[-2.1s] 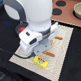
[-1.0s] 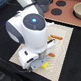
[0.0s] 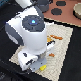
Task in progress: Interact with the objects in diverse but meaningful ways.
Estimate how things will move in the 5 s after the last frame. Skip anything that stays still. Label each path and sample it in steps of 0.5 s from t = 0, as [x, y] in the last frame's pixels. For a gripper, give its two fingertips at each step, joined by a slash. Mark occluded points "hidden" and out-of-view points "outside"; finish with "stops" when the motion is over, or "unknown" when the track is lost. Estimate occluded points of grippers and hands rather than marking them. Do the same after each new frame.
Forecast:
yellow butter box: [39, 64] [50, 53] [58, 41] [63, 29] [66, 23] [63, 25] [60, 27] [60, 29] stops
gripper: [37, 63]/[41, 60] [47, 53]/[51, 49] [55, 41]/[58, 37] [59, 30]/[62, 26] [64, 22]/[66, 18] [63, 22]/[65, 19] [60, 28]/[61, 25] [59, 29]/[61, 24] [60, 29]/[63, 21] [60, 25]/[63, 18] [56, 23]/[58, 16]

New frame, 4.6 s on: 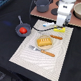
white and blue toy fish: [49, 24] [49, 24] [49, 24] [49, 24] [49, 24] [49, 24] [49, 24] [49, 24] [49, 24] [49, 25] [54, 21]
gripper: [59, 25]/[62, 18] [55, 22]/[57, 15] [53, 22]/[54, 15] [51, 23]/[52, 16] [50, 23]/[50, 16] [49, 25]/[49, 18] [47, 26]/[47, 19] [46, 27]/[46, 20] [46, 26]/[46, 21] [46, 26]/[47, 23] [51, 23]/[51, 20]

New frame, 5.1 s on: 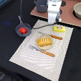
white and blue toy fish: [55, 20] [55, 6] hidden hidden hidden hidden [43, 0] [43, 2] [43, 3] [43, 1] hidden
gripper: [51, 21]/[51, 18] [51, 6]/[50, 5] outside outside outside outside outside [43, 1]/outside [42, 2]/[40, 1] [43, 0]/outside outside

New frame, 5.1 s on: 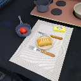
white and blue toy fish: hidden hidden [43, 0] [43, 1] [42, 1] [42, 3] [42, 3] [42, 3] [42, 3] stops
gripper: outside outside outside outside outside [42, 2]/[40, 1] [42, 2]/[40, 1] [42, 2]/[40, 0] [42, 2]/[39, 0] [42, 1]/outside [42, 1]/outside

